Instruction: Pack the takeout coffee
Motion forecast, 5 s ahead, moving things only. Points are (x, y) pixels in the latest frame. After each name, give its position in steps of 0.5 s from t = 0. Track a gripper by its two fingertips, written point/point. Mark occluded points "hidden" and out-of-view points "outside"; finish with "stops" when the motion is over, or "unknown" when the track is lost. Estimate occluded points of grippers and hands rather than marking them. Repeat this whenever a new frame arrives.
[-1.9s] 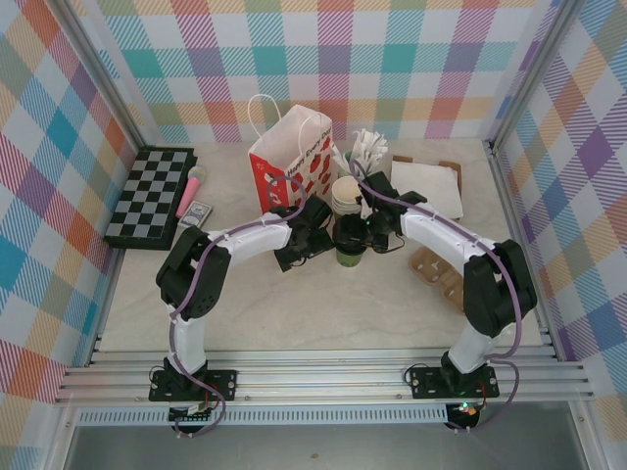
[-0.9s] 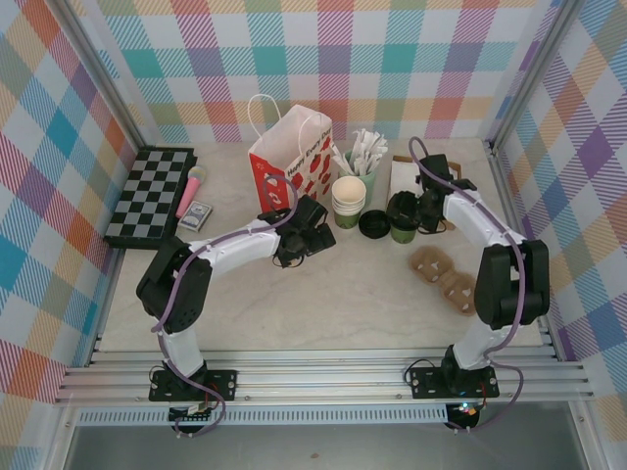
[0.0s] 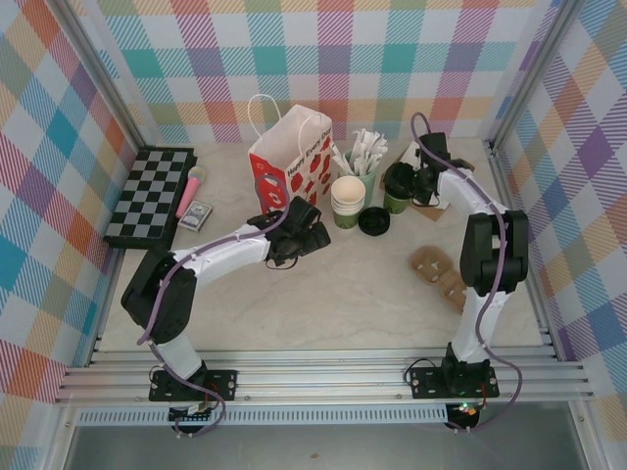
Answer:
red and white paper bag: (292, 167) (292, 167) (292, 167) (292, 167) (292, 167) (292, 167) (267, 183) (255, 205) (271, 228) (298, 237) (320, 245)
robot's left gripper: (289, 253)/(321, 240) (290, 249)/(321, 236) (290, 247)/(321, 235) (286, 238)/(317, 226) (249, 194)/(274, 166) (265, 176)/(277, 161) (255, 173)/(256, 171) (230, 202)/(230, 202) (254, 228)/(254, 228) (283, 241)/(284, 241) (238, 221)/(269, 208)
robot's right gripper: (389, 181)/(411, 193) (386, 179)/(408, 192) (384, 177)/(409, 191) (388, 174)/(415, 189) (414, 183)/(445, 198) (427, 202)/(461, 218) (432, 210)/(466, 226) (425, 214)/(459, 230) (421, 224)/(453, 242) (434, 258)/(465, 277) (432, 273)/(456, 288)

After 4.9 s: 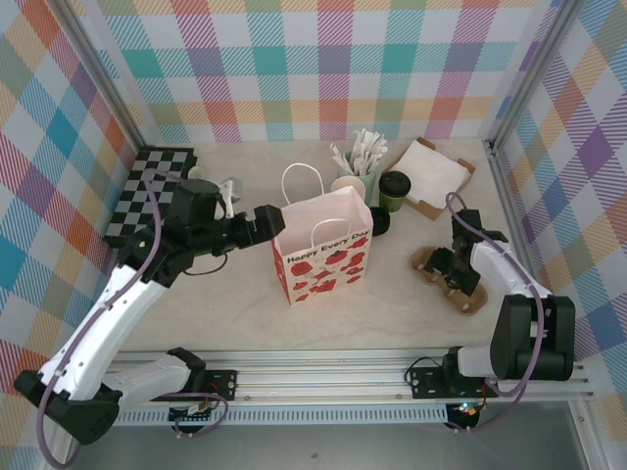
brown pulp cup carrier: (448, 280) (442, 280) (436, 279) (421, 268) (419, 266) (419, 255) (422, 234) (412, 187) (380, 159) (346, 164) (332, 184)
robot's left gripper: (251, 230)/(282, 220) (218, 222)/(247, 202) (220, 221)/(250, 200) (226, 216)/(257, 197) (228, 215)/(260, 196) (228, 214)/(260, 197) (235, 189)/(270, 178) (258, 165)/(288, 169) (280, 169)/(302, 176) (292, 172)/(298, 174) (297, 172)/(298, 172)
robot's right gripper: (433, 272)/(457, 286) (436, 274)/(455, 287) (428, 279)/(438, 283) (409, 269)/(424, 269) (401, 269)/(425, 270) (408, 263)/(421, 263) (416, 231)/(430, 229) (419, 180)/(433, 177) (368, 149)/(376, 150) (328, 166)/(334, 168) (317, 186)/(324, 190)

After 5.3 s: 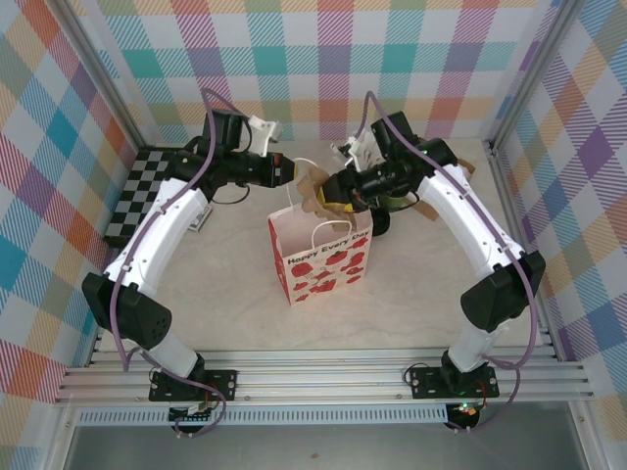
brown pulp cup carrier: (331, 199) (331, 218) (332, 227) (333, 234) (332, 240) (330, 241) (329, 241) (329, 243) (329, 244) stops
robot's left gripper: (296, 171)/(296, 171) (297, 168)/(298, 168) (301, 166)/(302, 165) (302, 165)/(302, 165) (299, 158)/(299, 158) (305, 156)/(306, 156) (267, 177)/(296, 185) (330, 226)/(344, 261) (346, 253)/(346, 256) (348, 255)/(349, 259) (299, 201)/(322, 237)
robot's right gripper: (318, 203)/(326, 207) (323, 223)/(334, 225) (323, 232)/(336, 231) (327, 240)/(339, 237) (325, 243)/(337, 240) (324, 248)/(336, 244) (323, 247)/(335, 243) (322, 248)/(335, 245) (321, 249)/(334, 246) (323, 253)/(335, 250) (322, 255)/(334, 252)

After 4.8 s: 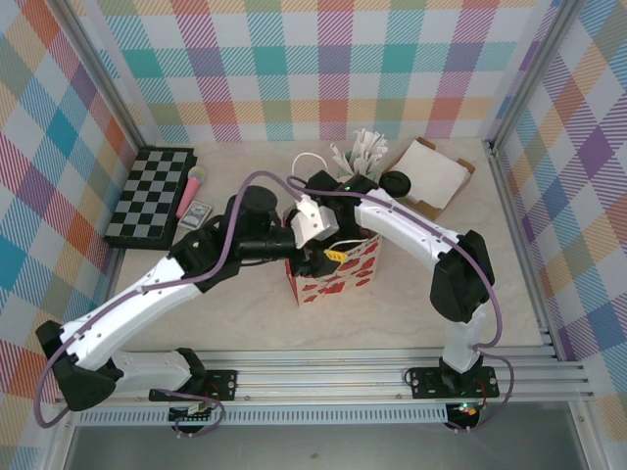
brown pulp cup carrier: (330, 248) (329, 249) (329, 250) (329, 251) (328, 252) (330, 260) (332, 267) (334, 269) (336, 270) (337, 270) hidden
robot's left gripper: (338, 231)/(346, 256) (243, 166)/(279, 172) (266, 150)/(293, 146) (292, 157)/(307, 160) (306, 162)/(306, 162) (306, 159)/(306, 160) (306, 160)/(306, 160) (306, 159)/(307, 159) (309, 159)/(310, 160) (314, 162)/(314, 162) (313, 164)/(314, 164)
robot's right gripper: (323, 255)/(335, 252) (322, 256)/(333, 253) (322, 255)/(333, 252) (321, 256)/(333, 252) (322, 258)/(333, 254) (326, 266)/(337, 262) (328, 273)/(339, 268) (331, 279)/(345, 273) (322, 277)/(349, 268) (328, 268)/(343, 263) (337, 279)/(343, 277)

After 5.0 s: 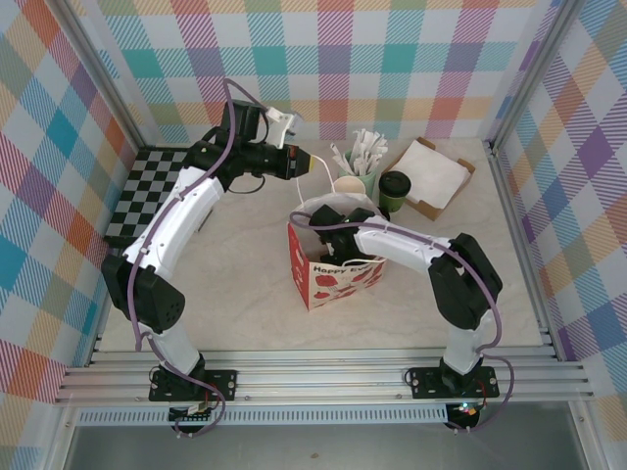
red and white paper bag: (336, 251) (335, 251) (336, 251) (335, 251) (334, 252) (335, 252) (338, 252) (340, 252) (343, 253) (345, 255) (348, 258)
robot's left gripper: (313, 164)/(314, 164) (313, 164)/(314, 164) (313, 165)/(314, 165) (313, 165)/(314, 165) (313, 165)/(314, 165) (313, 166)/(314, 166) (316, 168)/(317, 169) (314, 168)/(314, 168) (309, 167)/(309, 168) (308, 170)/(308, 170) (318, 175)/(319, 175)
robot's right gripper: (337, 279)/(343, 277) (334, 280)/(344, 277) (331, 280)/(344, 276) (333, 282)/(344, 279) (334, 286)/(345, 282) (334, 286)/(344, 282) (329, 275)/(341, 271) (321, 267)/(345, 259) (317, 258)/(353, 248) (313, 219)/(350, 205) (324, 209)/(355, 195)

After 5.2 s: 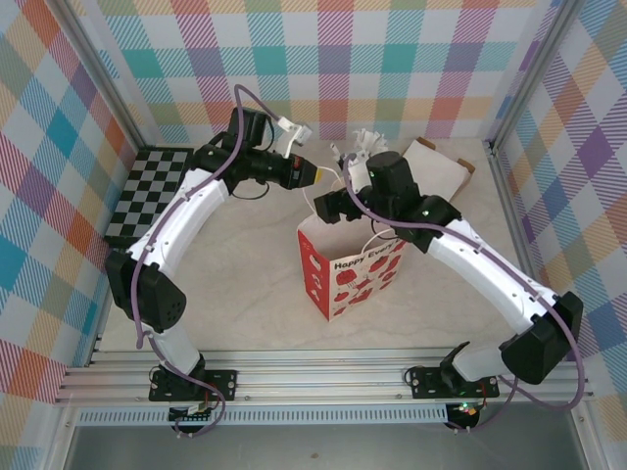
red and white paper bag: (349, 258) (348, 258) (348, 258) (345, 258) (342, 256) (341, 253) (332, 249) (319, 244) (309, 244) (306, 245) (305, 236)
robot's left gripper: (320, 176)/(321, 176) (321, 175)/(322, 175) (322, 180)/(323, 180) (322, 175)/(322, 175) (324, 175)/(325, 175) (325, 171)/(325, 171) (327, 164)/(328, 165) (316, 154)/(330, 157) (251, 141)/(287, 138) (225, 159)/(263, 152) (207, 174)/(245, 159)
robot's right gripper: (319, 199)/(350, 184) (319, 176)/(354, 154) (354, 117)/(394, 104) (358, 197)/(382, 174) (357, 212)/(372, 187) (349, 215)/(356, 198) (350, 214)/(352, 210) (351, 215)/(352, 215) (338, 213)/(338, 213) (339, 221)/(339, 221) (336, 214)/(336, 214)

